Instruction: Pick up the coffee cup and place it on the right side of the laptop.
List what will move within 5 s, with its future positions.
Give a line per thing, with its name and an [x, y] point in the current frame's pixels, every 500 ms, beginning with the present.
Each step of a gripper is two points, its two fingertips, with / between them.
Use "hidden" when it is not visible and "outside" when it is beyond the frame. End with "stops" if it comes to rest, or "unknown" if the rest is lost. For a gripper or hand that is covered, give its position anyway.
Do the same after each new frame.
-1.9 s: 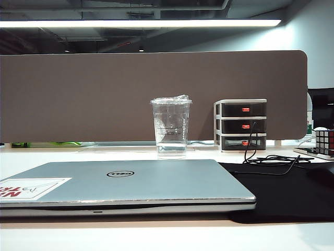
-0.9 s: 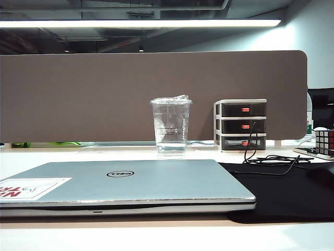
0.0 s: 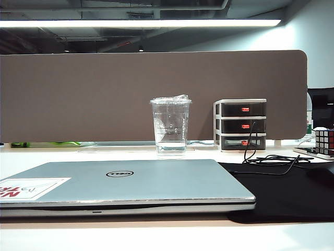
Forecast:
robot's left gripper: outside outside/[4, 43] outside/[3, 3] [10, 24]/outside [46, 65]/[73, 54] [66, 82]/[91, 82] [109, 94]/[124, 94] [123, 102]/[135, 102] [142, 112]/[150, 109] [152, 119]/[160, 114] [156, 124]/[163, 121]

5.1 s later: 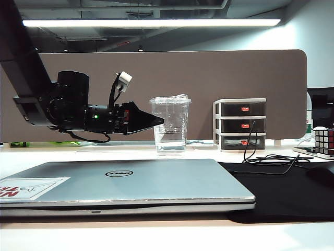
clear plastic coffee cup with lid: [171, 126] [172, 126] [174, 126] [175, 126] [182, 126] [181, 126] [181, 127] [184, 104] [199, 92] [227, 87] [254, 101]
robot's left gripper: [156, 124]/[164, 121] [172, 121]/[179, 119] [172, 123]/[180, 121] [174, 123]/[183, 121] [180, 123]/[191, 122] [180, 119]/[190, 119] [182, 119]/[189, 119] [186, 93]/[190, 91] [204, 82]/[206, 78] [229, 77]/[229, 73] [275, 88]/[279, 83]

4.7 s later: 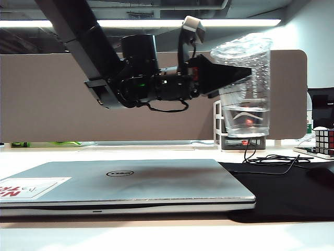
clear plastic coffee cup with lid: [244, 86] [264, 115] [276, 133] [271, 132] [273, 133] stops
robot's left gripper: [251, 75]/[252, 70] [281, 98]/[286, 95] [280, 112]/[284, 111] [274, 110]/[274, 109] [242, 112]/[233, 111] [180, 120]/[177, 112] [166, 114]/[166, 101] [135, 81]/[136, 64] [78, 74]/[93, 58] [10, 42]/[36, 30] outside

